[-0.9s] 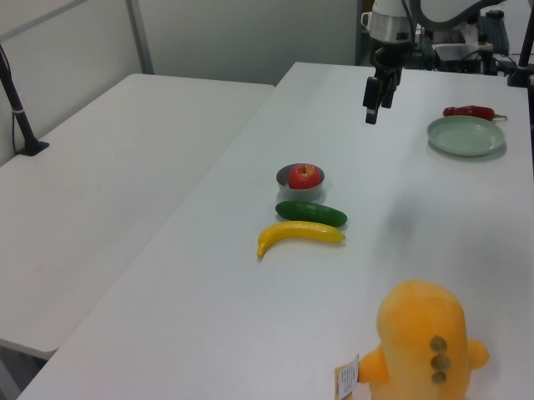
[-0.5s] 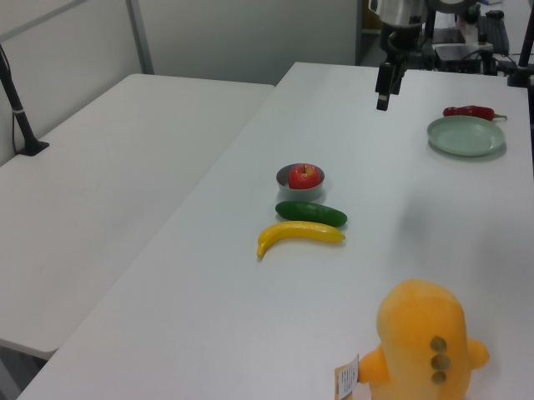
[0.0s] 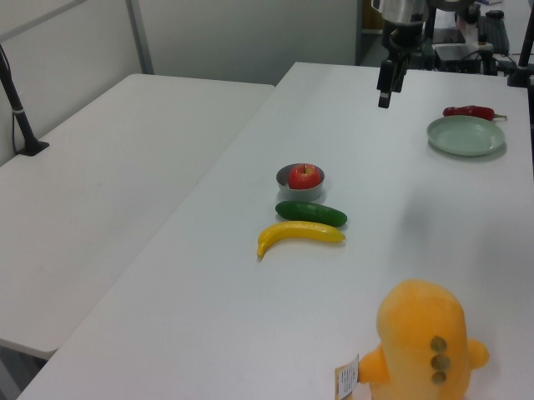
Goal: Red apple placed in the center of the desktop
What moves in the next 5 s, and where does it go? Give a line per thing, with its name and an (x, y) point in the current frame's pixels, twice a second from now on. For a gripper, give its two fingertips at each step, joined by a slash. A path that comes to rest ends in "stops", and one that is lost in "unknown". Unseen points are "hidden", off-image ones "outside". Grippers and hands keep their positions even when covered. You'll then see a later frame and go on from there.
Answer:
red apple: (305, 179) (305, 179) (305, 179) (305, 179) (305, 179) (305, 179) (304, 179) (303, 179) (302, 179) (302, 178) (305, 151)
gripper: (395, 93)/(384, 108) (396, 95)/(384, 109) (384, 102)/(370, 116) (350, 113)/(333, 126) (332, 130)/(313, 143) (319, 144)/(300, 158) (314, 167)/(295, 184) (313, 167)/(294, 185) (313, 166)/(295, 183) (311, 170)/(297, 183) (308, 139)/(292, 149)

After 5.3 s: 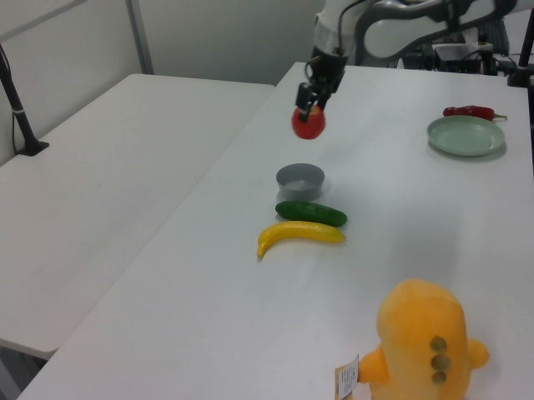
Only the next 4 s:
red apple: (309, 123) (355, 139) (373, 163) (375, 177) (376, 181) stops
gripper: (318, 112)/(303, 121) (363, 125)/(353, 139) (378, 149)/(371, 164) (377, 161)/(370, 177) (377, 155)/(368, 175) (372, 130)/(359, 149) (373, 102)/(355, 115) (377, 105)/(359, 117) (380, 107)/(364, 120)

